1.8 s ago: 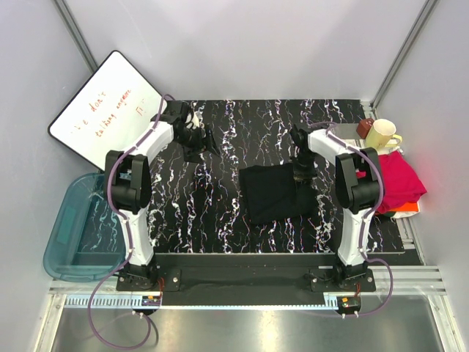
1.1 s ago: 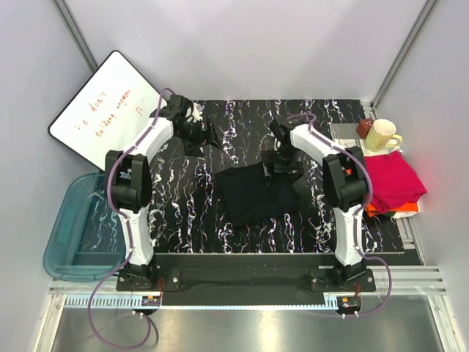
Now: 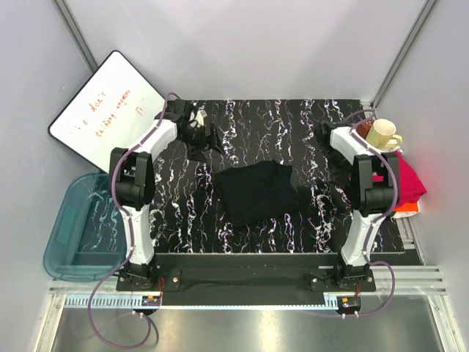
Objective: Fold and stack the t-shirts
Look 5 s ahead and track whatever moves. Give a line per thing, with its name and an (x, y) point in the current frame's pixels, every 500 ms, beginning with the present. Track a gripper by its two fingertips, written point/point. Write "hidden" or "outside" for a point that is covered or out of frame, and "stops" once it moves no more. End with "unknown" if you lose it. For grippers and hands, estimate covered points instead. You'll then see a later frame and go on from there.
black folded t-shirt: (256, 194) (256, 194) (256, 194) (256, 194) (256, 194) (259, 195) (256, 194) (256, 194) (262, 194) (259, 192) (279, 172)
stack of red, orange and white folded t-shirts: (387, 184) (387, 184) (388, 184) (378, 186) (349, 190) (346, 190) stops
robot's right gripper: (345, 187)/(368, 183) (347, 201)/(368, 194) (363, 200)/(363, 200) (356, 197)/(356, 197) (313, 192)/(313, 192) (313, 199)/(314, 199) (285, 179)/(310, 174) (270, 194)/(293, 191) (276, 198)/(288, 198) (280, 193)/(281, 193) (293, 165)/(295, 165)

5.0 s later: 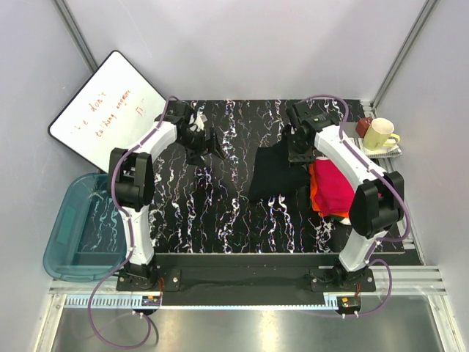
black folded t-shirt: (280, 172) (308, 172) (332, 176) (340, 183) (346, 181) (354, 184) (355, 184) (357, 184) (363, 184) (367, 187) (380, 191)
stack of red, orange and white folded t-shirts: (345, 190) (346, 190) (347, 191) (350, 191) (355, 190) (360, 190) (361, 190) (362, 190) (363, 190) (365, 191) (376, 196)
robot's right gripper: (293, 165)/(295, 165) (327, 166)/(328, 166) (351, 176)/(353, 177) (364, 196)/(366, 197) (373, 183)/(375, 183) (376, 195)/(392, 198) (374, 155)/(400, 168) (319, 167)/(319, 167) (304, 183)/(304, 183) (319, 195)/(319, 195) (336, 207)/(336, 207)

